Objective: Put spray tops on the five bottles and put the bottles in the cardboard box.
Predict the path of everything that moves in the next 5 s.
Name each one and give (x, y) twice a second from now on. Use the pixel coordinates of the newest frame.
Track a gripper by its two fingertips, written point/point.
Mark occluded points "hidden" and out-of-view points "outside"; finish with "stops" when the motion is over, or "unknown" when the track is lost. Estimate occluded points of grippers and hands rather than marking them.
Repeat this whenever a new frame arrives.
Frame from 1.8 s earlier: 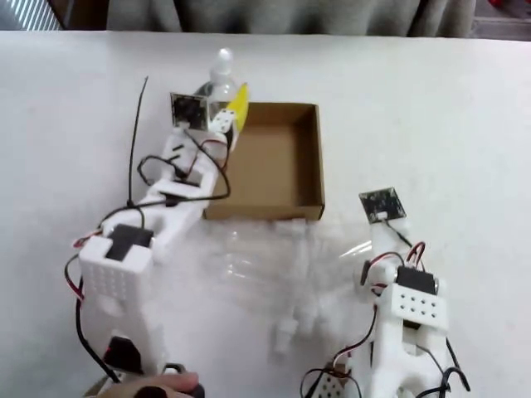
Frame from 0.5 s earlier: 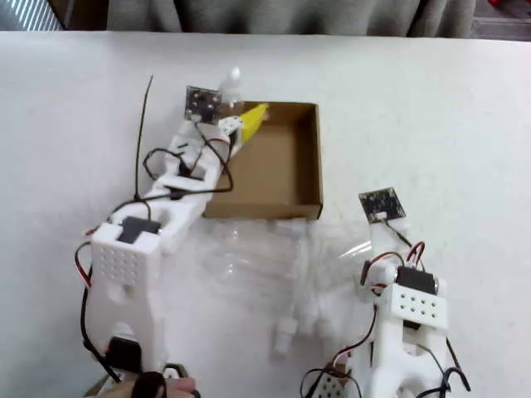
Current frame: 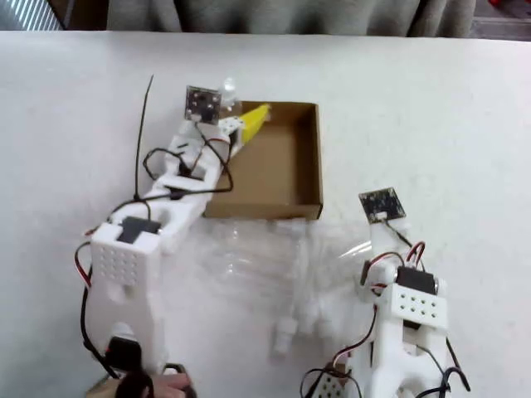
clear plastic bottle: (251, 269) (251, 269) (251, 269) (251, 269) (251, 269) (251, 269) (251, 269) (251, 269) (251, 269) (251, 269) (240, 272)
left gripper: (212, 90)/(270, 104) (207, 86)/(266, 98) (200, 107)/(258, 122) (182, 144)/(244, 160) (164, 184)/(231, 202) (160, 209)/(217, 226) (176, 217)/(195, 221) (197, 235)/(219, 234) (137, 233)/(154, 230) (133, 231)/(153, 226) (113, 232)/(132, 227)
right gripper: (366, 275)/(384, 274) (366, 275)/(384, 274) (366, 275)/(384, 274) (367, 274)/(385, 273) (367, 274)/(386, 273) (370, 271)/(389, 269) (383, 255)/(402, 253) (377, 250)/(396, 247) (324, 267)/(342, 257) (308, 262)/(325, 252) (284, 274)/(300, 256)

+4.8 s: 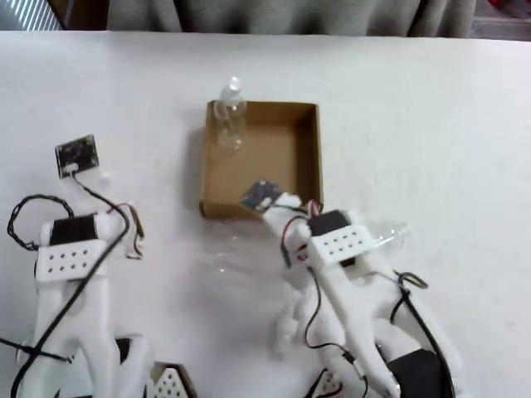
clear plastic bottle: (244, 269) (235, 276) (226, 286) (217, 308) (209, 328) (205, 331) (202, 330) (199, 324) (206, 280) (209, 222) (204, 170)
left gripper: (114, 232)/(133, 227) (112, 232)/(130, 227) (107, 232)/(125, 227) (99, 233)/(117, 228) (73, 235)/(92, 228) (37, 231)/(54, 221) outside outside (58, 226)/(76, 217) (71, 217)/(85, 212) (115, 201)/(123, 201)
right gripper: (289, 269)/(305, 255) (276, 281)/(293, 257) (266, 294)/(282, 261) (253, 318)/(267, 283) (228, 342)/(239, 305) (209, 349)/(218, 311) (199, 348)/(210, 311) (192, 342)/(207, 306) (193, 295)/(219, 265) (191, 238)/(226, 209) (179, 188)/(223, 158)

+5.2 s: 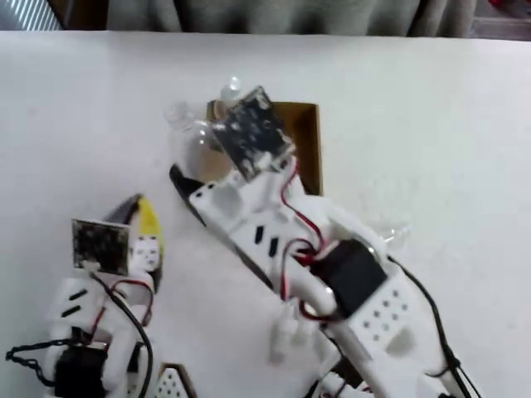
clear plastic bottle: (202, 149) (217, 163) (205, 202) (200, 215) (196, 227) (227, 229) (272, 242) (227, 260) (197, 265) (199, 269) (199, 269)
left gripper: (139, 194)/(144, 196) (154, 197)/(165, 200) (64, 201)/(70, 201) (58, 202)/(65, 201) (52, 202)/(60, 200) (56, 200)/(66, 197) (93, 201)/(107, 197) (61, 215)/(76, 209) (42, 219)/(57, 212) (35, 220)/(50, 214) (36, 222)/(51, 216)
right gripper: (173, 166)/(221, 138) (186, 176)/(238, 147) (180, 218)/(221, 194) (175, 229)/(215, 205) (170, 239)/(209, 216) (206, 242)/(246, 217) (254, 256)/(291, 231) (198, 271)/(233, 244) (169, 271)/(203, 247) (171, 273)/(206, 250) (168, 277)/(208, 249)

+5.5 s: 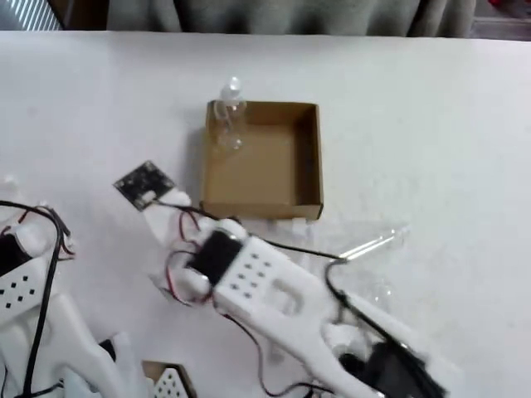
clear plastic bottle: (199, 269) (199, 269) (199, 269) (199, 269) (199, 269) (198, 269) (195, 269) (191, 269) stops
left gripper: (37, 224)/(51, 217) (99, 226)/(116, 222) (155, 237)/(179, 238) (173, 243)/(205, 246) (168, 242)/(207, 243) (164, 241)/(209, 240) (161, 243)/(207, 240) (159, 245)/(206, 240) (158, 246)/(206, 239) (159, 247)/(212, 237) (161, 249)/(212, 241)
right gripper: (164, 280)/(209, 249) (245, 254)/(286, 226) (317, 246)/(358, 230) (343, 249)/(384, 240) (341, 252)/(382, 243) stops

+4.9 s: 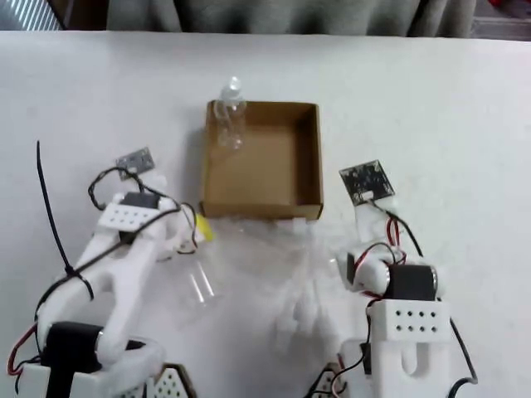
clear plastic bottle: (188, 269) (188, 269) (183, 268) (171, 265) (158, 261) (147, 260) (136, 258) (129, 257) (129, 257) (129, 257) (141, 228)
white spray top: (287, 323) (287, 323) (287, 323) (287, 323) (287, 323) (287, 323) (287, 323) (287, 323) (280, 322) (280, 279) (373, 191)
left gripper: (160, 248)/(212, 239) (164, 252)/(211, 249) (163, 252)/(206, 248) (150, 247)/(192, 243) (137, 242)/(179, 237) (125, 240)/(168, 233) (114, 242)/(156, 232) (105, 243)/(145, 231) (105, 243)/(145, 231) (105, 243)/(145, 231) (129, 199)/(175, 199)
right gripper: (340, 254)/(380, 245) (340, 254)/(380, 245) (336, 256)/(375, 247) (324, 268)/(358, 254) (311, 280)/(342, 261) (295, 323)/(309, 295) (295, 336)/(289, 312) (295, 337)/(275, 321) (284, 335)/(273, 322) (277, 287)/(285, 270) (355, 189)/(383, 187)

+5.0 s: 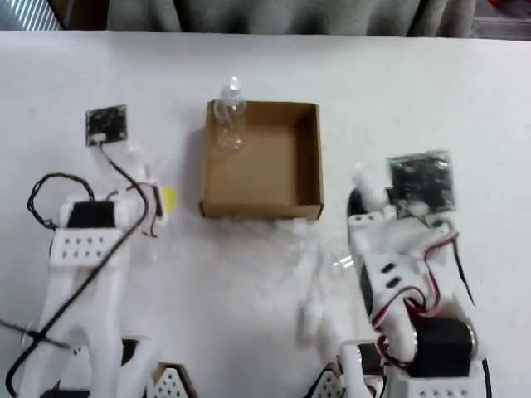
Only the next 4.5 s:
clear plastic bottle: (141, 228) (159, 223) (177, 219) (176, 222) (169, 233) (170, 231) stops
white spray top: (373, 191) (385, 180) (398, 169) (174, 134) (135, 129) (164, 138) (146, 143) (162, 162) (167, 177) (179, 182)
left gripper: (129, 199)/(175, 199) (145, 194)/(197, 200) (161, 188)/(220, 201) (163, 192)/(222, 205) (158, 199)/(217, 211) (159, 197)/(219, 210) (158, 199)/(217, 211) (159, 198)/(219, 211) (159, 199)/(219, 211) (163, 197)/(223, 211)
right gripper: (355, 189)/(383, 187) (359, 178)/(388, 164) (363, 167)/(393, 141) (143, 129)/(178, 99) (104, 125)/(139, 101) (134, 135)/(175, 114) (116, 139)/(155, 120) (135, 158)/(169, 142) (141, 174)/(173, 159) (157, 179)/(185, 165)

